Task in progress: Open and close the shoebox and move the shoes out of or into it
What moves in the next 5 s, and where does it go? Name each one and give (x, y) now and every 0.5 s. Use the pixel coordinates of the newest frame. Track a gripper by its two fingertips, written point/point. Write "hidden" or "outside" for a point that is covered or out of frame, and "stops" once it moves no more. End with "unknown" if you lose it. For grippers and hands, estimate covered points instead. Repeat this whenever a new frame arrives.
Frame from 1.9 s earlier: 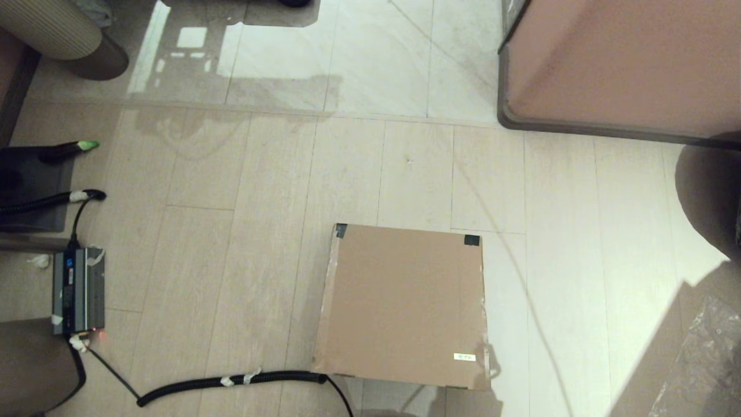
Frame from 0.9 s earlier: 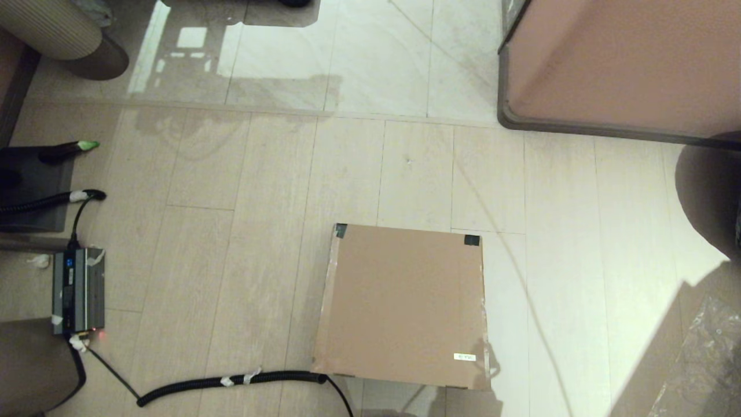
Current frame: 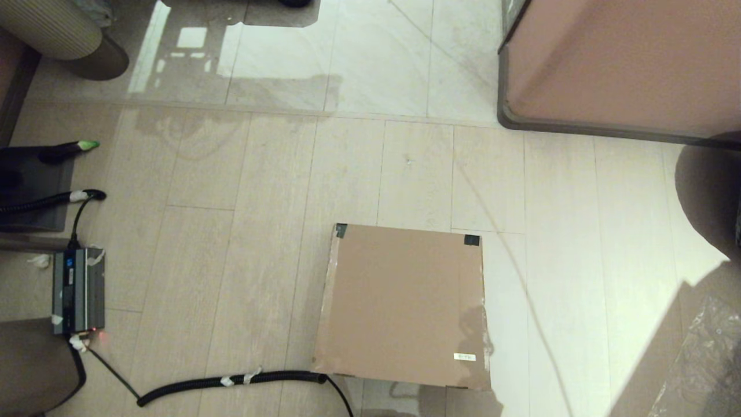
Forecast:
brown cardboard shoebox: (403, 306) (403, 306) (403, 306) (403, 306) (403, 306) (403, 306) (403, 306) (405, 306) (407, 311) (408, 317) (411, 323)
robot's left gripper: outside (146, 333)/(148, 333) (227, 355)/(229, 354) (272, 333)/(273, 332) (298, 318)/(299, 318) (305, 325)/(306, 325) (310, 329)/(312, 328) (316, 333)/(318, 333) (318, 340)/(320, 340) (314, 347)/(316, 347) (310, 342)/(311, 342)
robot's right gripper: outside (666, 318)/(668, 319) (558, 337)/(560, 337) (499, 342)/(501, 342) (490, 352)/(491, 352) (499, 350)/(500, 350) (512, 351)/(513, 351) (491, 345)/(492, 345) (487, 351)/(488, 352) (490, 361)/(491, 361) (490, 364)/(491, 365)

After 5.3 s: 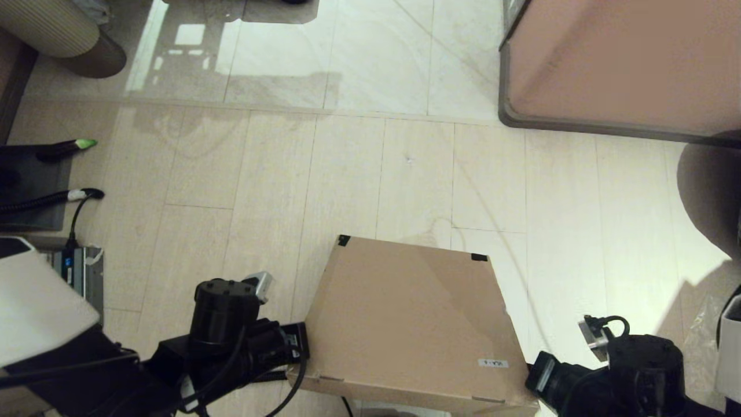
brown cardboard shoebox: (413, 326) (409, 322) (404, 318) (406, 314) (410, 311) (412, 298) (409, 260) (402, 262) stops
robot's left gripper: (309, 337)/(311, 337) (296, 322)/(298, 322) (251, 298)/(253, 297) (221, 303)/(223, 302) (218, 303)/(220, 303) (212, 313)/(214, 312) (206, 332)/(207, 331) (205, 336)/(207, 336) (201, 351)/(203, 351) (154, 352)/(156, 352) (101, 399)/(104, 400)
robot's right gripper: (498, 361)/(498, 362) (500, 348)/(501, 349) (501, 346)/(502, 347) (500, 345)/(500, 346) (505, 327)/(506, 328) (509, 267)/(509, 268) (501, 228)/(502, 229) (498, 230)/(499, 231) (451, 270)/(452, 269) (387, 292)/(389, 292) (366, 321)/(387, 307)

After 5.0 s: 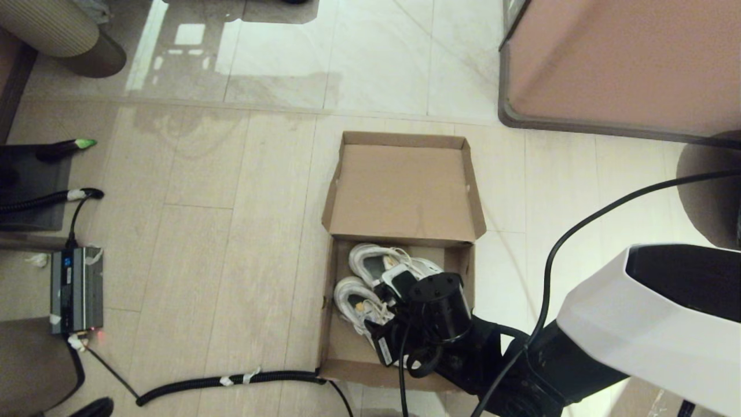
white sneaker: (387, 324) (387, 324) (387, 324) (387, 324) (387, 324) (384, 320) (380, 313) (376, 309) (372, 305) (373, 294) (383, 268)
white sneaker: (405, 278) (405, 278) (405, 278) (405, 278) (405, 278) (403, 276) (400, 274) (397, 270) (394, 267) (399, 254) (417, 224)
robot's left gripper: (101, 399)/(104, 400) outside outside outside stops
robot's right gripper: (366, 321)/(387, 307) (353, 322)/(389, 296) (339, 314)/(378, 285) (350, 293)/(388, 266) (352, 302)/(388, 273) (347, 278)/(380, 250) (353, 279)/(378, 257) (361, 284)/(370, 275) (356, 277)/(365, 268) (362, 267)/(371, 258) (386, 237)/(397, 228)

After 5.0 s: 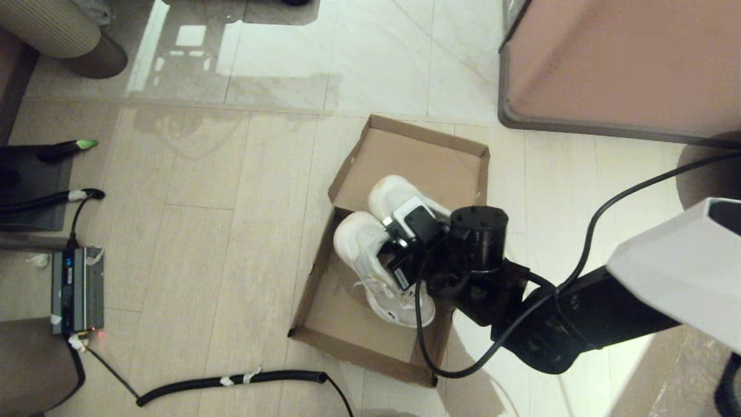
white sneaker: (383, 268) (442, 216) (509, 216) (568, 245) (561, 263) (555, 265) (552, 263) stops
white sneaker: (417, 224) (486, 191) (562, 202) (628, 243) (615, 264) (606, 265) (601, 260) (596, 255) stops
robot's right gripper: (386, 237)/(397, 228) (459, 178)/(473, 173) (561, 154)/(576, 154) (616, 203)/(630, 205) (598, 234)/(610, 236) (581, 246)/(614, 253) (560, 240)/(603, 247) (496, 256)/(520, 255) (460, 278)/(461, 278) (435, 318)/(437, 318) (434, 331)/(436, 330)

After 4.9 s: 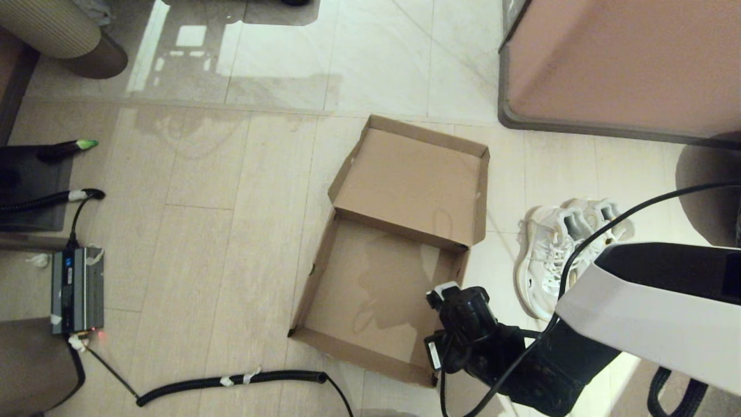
brown cardboard shoebox: (394, 250) (394, 250) (401, 252) (416, 253) (423, 253) stops
robot's right gripper: (437, 331)/(438, 331) (431, 336)/(433, 336) (442, 341)/(443, 341) (471, 329)/(473, 329) (479, 294)/(481, 294) (539, 294)/(541, 294) (669, 310)/(672, 310) (720, 303)/(723, 304) (657, 264)/(660, 265) (616, 265)/(625, 265) (584, 233)/(617, 233)

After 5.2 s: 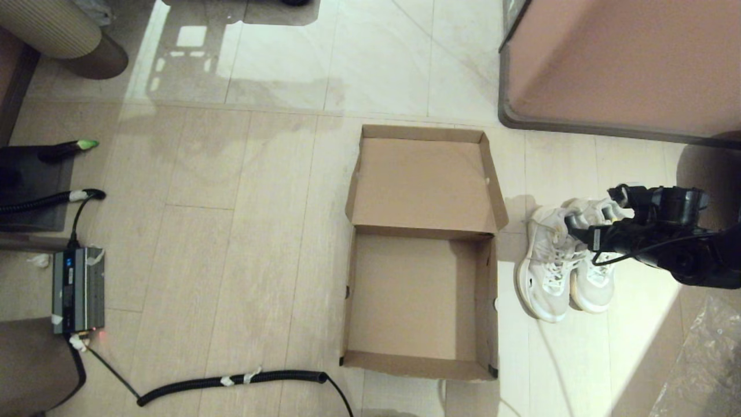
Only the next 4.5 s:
white sneaker: (550, 262) (550, 262) (550, 261) (557, 262) (596, 266) (567, 303) (511, 351) (425, 319) (409, 310) (404, 300)
white sneaker: (596, 255) (595, 255) (593, 254) (601, 253) (649, 249) (611, 269) (538, 299) (467, 288) (452, 288) (448, 288)
robot's right gripper: (575, 229)/(612, 228) (560, 220)/(599, 216) (566, 226)/(585, 224) (584, 228)/(595, 227) (631, 217)/(644, 217) (634, 252)/(644, 250) (516, 293)/(527, 288) (438, 273)/(448, 270) (419, 270)/(429, 269) (418, 272)/(439, 269)

